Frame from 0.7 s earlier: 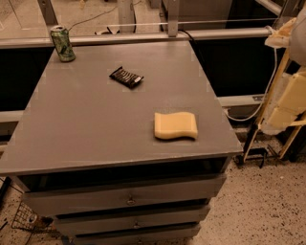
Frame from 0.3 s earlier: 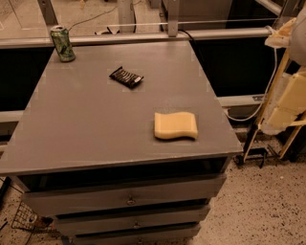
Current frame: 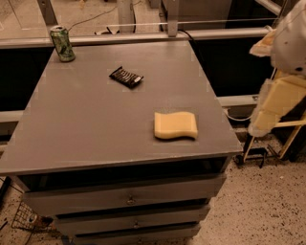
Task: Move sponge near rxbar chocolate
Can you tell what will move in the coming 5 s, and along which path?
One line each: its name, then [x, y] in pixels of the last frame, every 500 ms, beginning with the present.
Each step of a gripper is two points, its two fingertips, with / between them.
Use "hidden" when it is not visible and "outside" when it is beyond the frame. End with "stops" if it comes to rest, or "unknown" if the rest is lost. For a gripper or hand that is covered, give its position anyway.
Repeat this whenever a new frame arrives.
yellow sponge: [175, 126] [175, 126] [175, 126] [175, 126] [175, 125] [177, 113] [183, 93] [176, 81] [170, 69] [160, 61] [156, 60]
robot gripper with yellow fingers: [254, 133]/[252, 52] [221, 142]/[212, 78] [204, 148]/[194, 92] [196, 147]/[189, 102] [190, 137]/[187, 112] [191, 123]/[189, 101] [196, 103]/[195, 83] [189, 90]/[188, 71] [183, 78]/[182, 60] [173, 69]/[172, 52] [169, 68]/[168, 52]

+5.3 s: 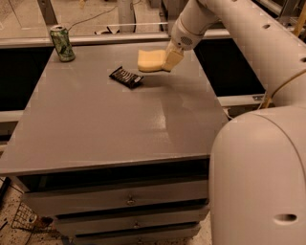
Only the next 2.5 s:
yellow sponge: [154, 61] [152, 64] [149, 67] [149, 70] [151, 73] [153, 75]
robot gripper with yellow fingers: [166, 69]/[165, 53] [163, 72]/[164, 56] [161, 75]/[162, 58] [159, 78]/[162, 59] [159, 84]/[164, 55] [159, 88]/[167, 52]

